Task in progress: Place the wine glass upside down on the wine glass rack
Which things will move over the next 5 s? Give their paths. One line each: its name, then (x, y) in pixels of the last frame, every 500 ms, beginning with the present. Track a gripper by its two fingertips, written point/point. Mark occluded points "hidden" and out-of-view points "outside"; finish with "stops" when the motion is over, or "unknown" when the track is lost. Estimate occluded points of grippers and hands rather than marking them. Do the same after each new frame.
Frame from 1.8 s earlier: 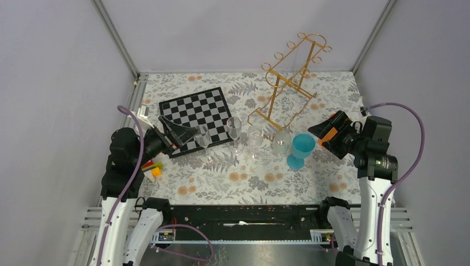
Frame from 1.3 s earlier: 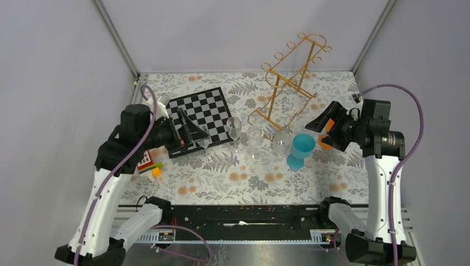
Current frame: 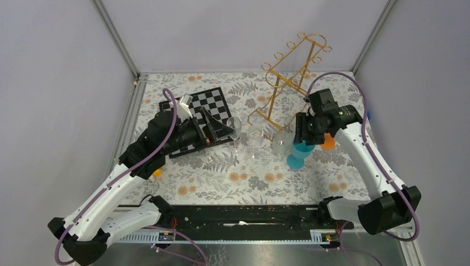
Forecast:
blue wine glass: (300, 151) (302, 151) (305, 151) (312, 148) (319, 140) (314, 135) (301, 139) (295, 142) (292, 143) (284, 141) (267, 140)
robot's left gripper: (221, 139)/(234, 131) (221, 139)/(234, 131) (219, 139)/(232, 131) (217, 139)/(229, 132) (215, 140)/(228, 132) (231, 147)/(245, 140) (254, 152)/(270, 150) (261, 151)/(272, 151) (267, 148)/(269, 148) (266, 146)/(266, 146) (241, 142)/(242, 142)
robot's right gripper: (295, 143)/(306, 143) (292, 144)/(301, 144) (295, 151)/(300, 150) (302, 150)/(302, 150) (310, 138)/(310, 138) (310, 130)/(310, 130) (297, 138)/(297, 138) (293, 139)/(293, 139) (292, 139)/(292, 139) (288, 138)/(297, 141) (288, 144)/(305, 145)

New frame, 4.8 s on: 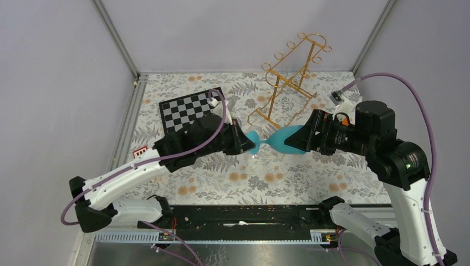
blue wine glass: (279, 140) (255, 139) (256, 157) (255, 160) (254, 162) (260, 161) (264, 161) (264, 162) (267, 166) (274, 168) (287, 165)
robot's left gripper: (254, 145)/(254, 145) (231, 144)/(231, 144) (230, 149)/(230, 149) (243, 145)/(243, 145) (243, 138)/(243, 139) (256, 149)/(256, 149) (262, 155)/(262, 155) (262, 155)/(262, 155) (262, 148)/(254, 161) (243, 137)/(245, 156) (215, 115)/(230, 139)
robot's right gripper: (285, 141)/(301, 143) (293, 146)/(311, 147) (289, 149)/(306, 151) (278, 146)/(292, 152) (268, 142)/(277, 153) (269, 143)/(275, 154) (268, 147)/(270, 153) (268, 152)/(268, 152) (269, 153)/(269, 153) (274, 158)/(274, 158) (284, 157)/(284, 157)

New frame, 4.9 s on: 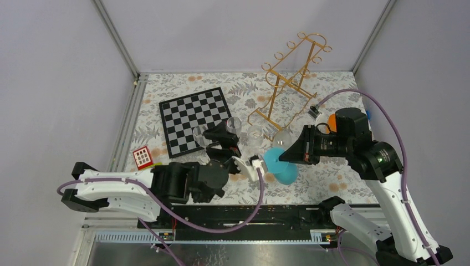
blue wine glass: (282, 167) (298, 161) (305, 152) (305, 139) (295, 120) (291, 109) (293, 103) stops
robot's left gripper: (224, 122)/(235, 145) (201, 109)/(221, 130) (180, 114)/(204, 125) (171, 125)/(195, 127) (169, 127)/(193, 130) (168, 127)/(191, 130) (162, 129)/(186, 130) stops
robot's right gripper: (280, 158)/(280, 158) (291, 154)/(291, 154) (298, 147)/(298, 147) (297, 131)/(297, 131) (293, 106)/(293, 106) (298, 92)/(298, 92) (302, 86)/(302, 86) stops

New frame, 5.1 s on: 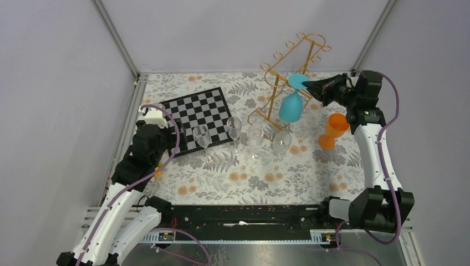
robot's right gripper: (304, 83)/(304, 83) (303, 83)/(303, 83) (301, 83)/(301, 83) (301, 83)/(301, 83) (298, 79)/(298, 79) (296, 80)/(296, 80) (296, 79)/(296, 83) (296, 78)/(296, 85) stops

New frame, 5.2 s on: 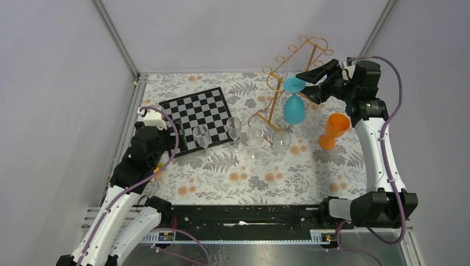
robot's left gripper: (159, 132)/(183, 131) (158, 128)/(182, 128) (158, 127)/(183, 127) (159, 127)/(183, 127) (160, 127)/(184, 128) (164, 129)/(188, 132) (175, 136)/(195, 139) (186, 138)/(202, 139) (189, 139)/(205, 141) (192, 141)/(207, 142) (193, 140)/(208, 141)
robot's right gripper: (296, 75)/(299, 88) (297, 78)/(300, 92) (297, 78)/(301, 92) (298, 78)/(303, 93) (298, 81)/(304, 96) (303, 105)/(313, 117) (302, 137)/(318, 149) (309, 137)/(329, 147) (322, 122)/(344, 130) (320, 119)/(336, 125) (325, 131)/(334, 134)

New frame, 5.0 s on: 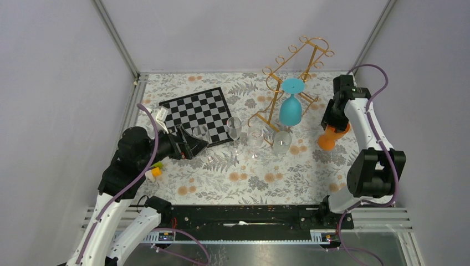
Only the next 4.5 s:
orange wine glass: (334, 132) (341, 133) (339, 136) (322, 143) (306, 153) (296, 157) (291, 161) (288, 163) (286, 162) (271, 153)
robot's left gripper: (193, 141)/(208, 142) (193, 141)/(208, 141) (190, 146)/(205, 146) (188, 151)/(203, 149) (194, 153)/(207, 147) (220, 159)/(235, 157) (246, 165)/(262, 165) (255, 165)/(265, 165) (262, 165)/(262, 165) (251, 156)/(251, 157)
robot's right gripper: (325, 129)/(335, 132) (331, 135)/(331, 135) (336, 130)/(336, 130) (315, 141)/(315, 141) (305, 150)/(305, 150) (296, 154)/(296, 154) (292, 159)/(292, 159) (289, 160)/(289, 160) (289, 160)/(289, 160) (285, 155)/(294, 164)

